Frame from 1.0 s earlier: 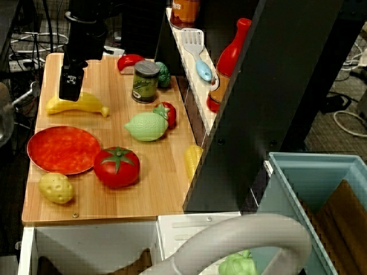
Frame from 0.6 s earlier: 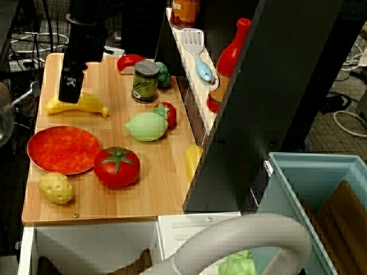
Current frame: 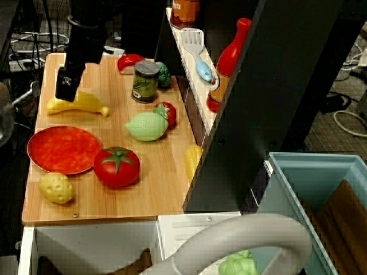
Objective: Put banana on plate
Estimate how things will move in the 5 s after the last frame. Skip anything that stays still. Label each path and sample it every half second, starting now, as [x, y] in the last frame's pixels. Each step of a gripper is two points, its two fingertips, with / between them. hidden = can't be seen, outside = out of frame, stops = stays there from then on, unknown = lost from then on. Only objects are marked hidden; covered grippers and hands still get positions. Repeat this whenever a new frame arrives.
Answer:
yellow banana: [77, 103] [77, 103] [77, 103] [77, 102] [76, 101] [76, 99] [72, 95] [59, 98] [44, 109] [35, 122] [46, 127]
black robot gripper: [65, 100]/[74, 70] [71, 85]/[79, 57] [75, 89]/[82, 60] [78, 96]/[84, 71] [81, 102]/[85, 82] [83, 107]/[86, 90] [80, 103]/[84, 87] [68, 108]/[72, 91] [53, 120]/[59, 102] [44, 135]/[50, 115] [56, 139]/[62, 120]

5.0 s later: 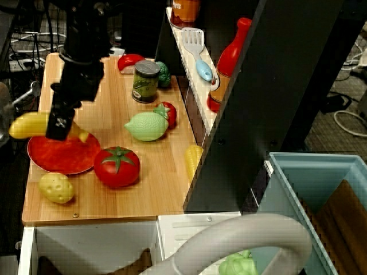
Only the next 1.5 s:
yellow banana: [46, 127] [53, 141] [54, 144] [54, 144]
black robot gripper: [56, 139]/[62, 120] [61, 153]/[67, 134] [62, 155]/[68, 137] [62, 155]/[68, 137]

